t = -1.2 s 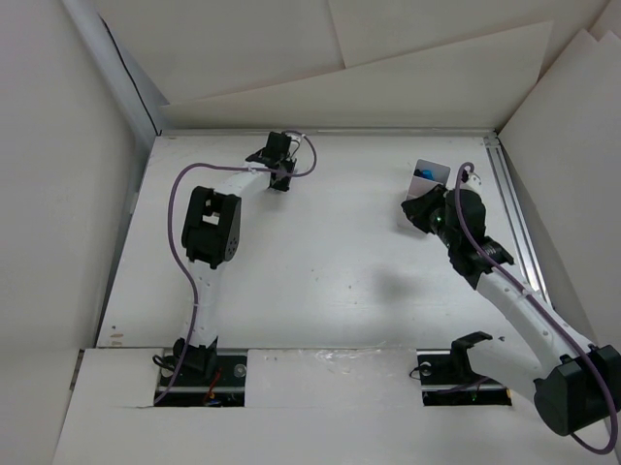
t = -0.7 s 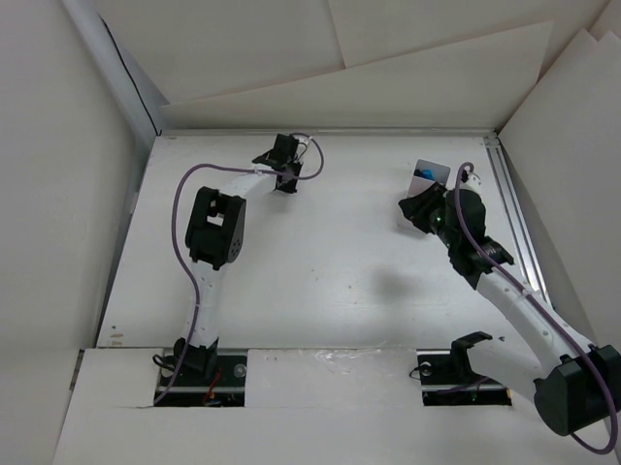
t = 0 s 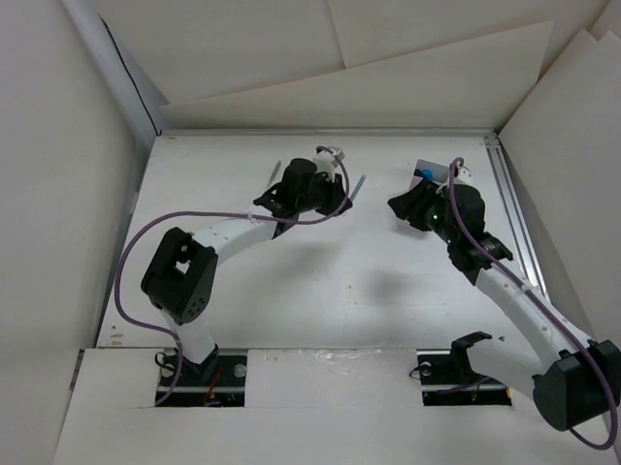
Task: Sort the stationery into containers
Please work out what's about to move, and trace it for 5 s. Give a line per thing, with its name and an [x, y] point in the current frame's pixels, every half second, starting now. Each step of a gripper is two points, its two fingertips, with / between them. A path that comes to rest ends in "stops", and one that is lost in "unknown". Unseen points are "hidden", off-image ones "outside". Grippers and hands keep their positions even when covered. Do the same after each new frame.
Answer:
blue pen: [356, 191] [356, 217] [360, 233] [365, 230] [399, 193] hidden hidden hidden hidden hidden hidden
left gripper: [352, 204]/[348, 201] [353, 229]/[350, 223] [360, 239]/[357, 233] [363, 244]/[360, 238] [356, 229]/[327, 203] [330, 217]/[310, 194] [311, 199]/[296, 173] [294, 185]/[282, 154] [284, 181]/[270, 169] [283, 183]/[269, 185] [288, 191]/[279, 192]
right gripper: [388, 201]/[399, 216] [373, 206]/[386, 220] [358, 214]/[370, 224] [360, 210]/[371, 219] [408, 185]/[411, 190] [420, 185]/[424, 191] [421, 173]/[430, 187] [421, 178]/[429, 198] [408, 192]/[415, 212] [398, 196]/[407, 215] [391, 198]/[402, 216]

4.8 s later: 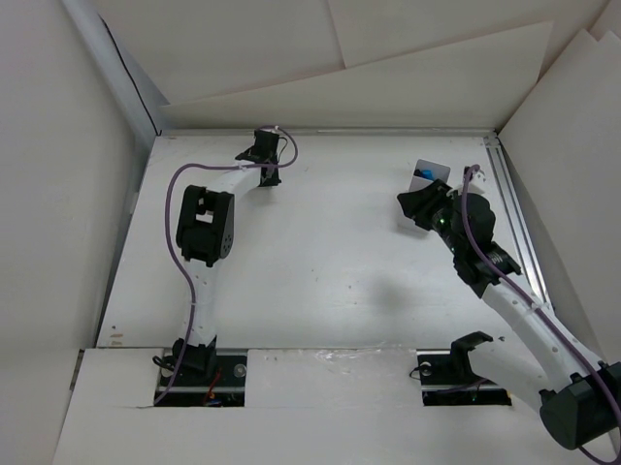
grey pen: hidden hidden [326, 213] [332, 221] [338, 229] [353, 217] [416, 179] [430, 186] hidden hidden hidden
left gripper: [280, 183]/[271, 185] [300, 204]/[293, 203] [320, 225]/[316, 221] [330, 235]/[326, 230] [336, 240]/[333, 236] [339, 241]/[332, 232] [342, 240]/[314, 212] [342, 242]/[314, 213] [341, 242]/[313, 214] [331, 239]/[302, 217] [297, 230]/[271, 222]
right gripper: [397, 197]/[407, 215] [382, 200]/[395, 217] [367, 203]/[383, 219] [350, 208]/[364, 220] [335, 212]/[347, 220] [350, 198]/[360, 206] [426, 161]/[430, 174] [431, 174]/[436, 182] [417, 179]/[423, 189] [416, 168]/[434, 183] [366, 229]/[402, 250]

